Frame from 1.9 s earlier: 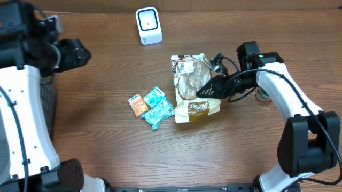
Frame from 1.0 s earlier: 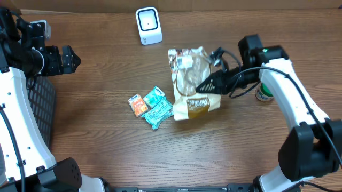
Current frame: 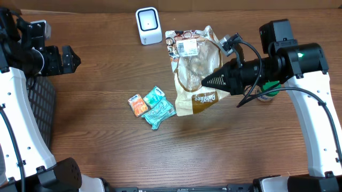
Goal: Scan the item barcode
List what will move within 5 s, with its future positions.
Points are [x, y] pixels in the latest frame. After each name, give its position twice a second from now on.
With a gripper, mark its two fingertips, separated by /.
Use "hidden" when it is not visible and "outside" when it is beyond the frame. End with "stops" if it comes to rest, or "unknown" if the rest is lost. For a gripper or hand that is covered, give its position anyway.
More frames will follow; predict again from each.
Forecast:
brown and cream snack pouch: [195, 71] [178, 33] [172, 14] [166, 12] [160, 21] [160, 21] [166, 15] [213, 29] [236, 65] [246, 84] [238, 83]
robot's right gripper: [204, 83]/[204, 83] [188, 46]/[188, 46] [186, 13]/[186, 13] [166, 29]/[166, 29] [172, 26]/[173, 26] [172, 25]/[172, 25] [174, 25]/[174, 25] [218, 41]/[218, 41] [239, 75]/[239, 75] [244, 81]/[261, 85] [244, 66]/[267, 73]

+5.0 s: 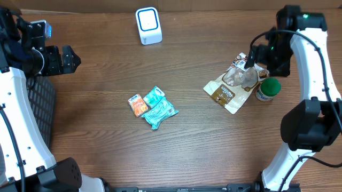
brown and cream snack pouch: [238, 83] [238, 83] [244, 86] [250, 89] stops
large teal wipes packet: [160, 113] [160, 113] [160, 113] [160, 113] [160, 113] [160, 113] [160, 113] [160, 113] [159, 115] [168, 113] [176, 110]
jar with green lid: [268, 90] [268, 90] [272, 90] [276, 90] [280, 91] stops
robot's right gripper: [244, 66]/[267, 73] [207, 68]/[208, 68] [219, 80]/[219, 80] [237, 90]/[237, 90] [229, 87]/[235, 90] [202, 88]/[202, 88] [170, 105]/[170, 105] [166, 112]/[166, 112] [159, 116]/[165, 117] [169, 112]/[178, 110] [164, 112]/[164, 112]

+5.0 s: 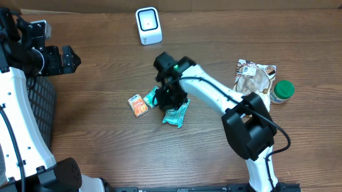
large teal wipes packet: [176, 110] [174, 111] [180, 111] [180, 111] [180, 111] [179, 111] [178, 107] [185, 87] [189, 71] [183, 69] [182, 37]
robot's right gripper: [164, 112]/[164, 112] [178, 127]/[178, 127] [193, 116]/[193, 116] [184, 96]/[195, 88] [183, 103]/[190, 96] [183, 106]/[187, 103] [182, 106]/[182, 106] [194, 79]/[194, 79] [200, 68]/[201, 68] [192, 68]/[192, 68] [195, 46]/[195, 46]

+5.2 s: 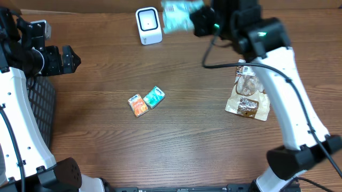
large teal wipes packet: [182, 15] hidden hidden [158, 9] [157, 12] [153, 13] [147, 8] hidden hidden hidden hidden
robot's right gripper: [192, 15]/[192, 15] outside [163, 2]/[163, 2] [159, 7]/[159, 7] [158, 11]/[158, 11] [154, 17]/[154, 17] [148, 3]/[148, 3] [144, 5]/[144, 5] [146, 6]/[146, 6] [180, 11]/[180, 11] [231, 70]/[231, 70]

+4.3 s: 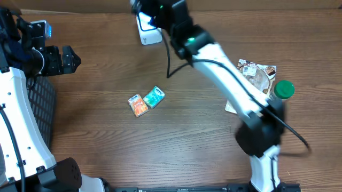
large teal wipes packet: hidden hidden hidden [236, 89] [226, 86] [226, 86] [226, 86] [226, 86] [226, 86] [226, 86] hidden
small teal tissue pack: [154, 97] [154, 97] [154, 97] [154, 97] [154, 97] [154, 97] [156, 99] [157, 100] [166, 100] [175, 94] [175, 94]
robot's right gripper: outside [223, 54]/[223, 54] [238, 82]/[238, 82] [245, 90]/[254, 94] [247, 80]/[258, 84] [188, 67]/[196, 68] [140, 83]/[149, 84] [141, 96]/[150, 98] [159, 103]/[169, 102] [175, 83]/[182, 81] [154, 94]/[161, 93]

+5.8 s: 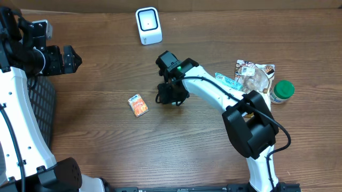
robot's right gripper: [163, 102]/[172, 101] [185, 87]/[196, 86] [195, 82]/[206, 85] [191, 89]/[198, 92] [195, 89]/[201, 92] [186, 99]/[192, 101] [182, 106]/[188, 107] [181, 85]/[192, 85] [180, 90]/[191, 89] [178, 90]/[185, 90] [178, 95]/[180, 95]

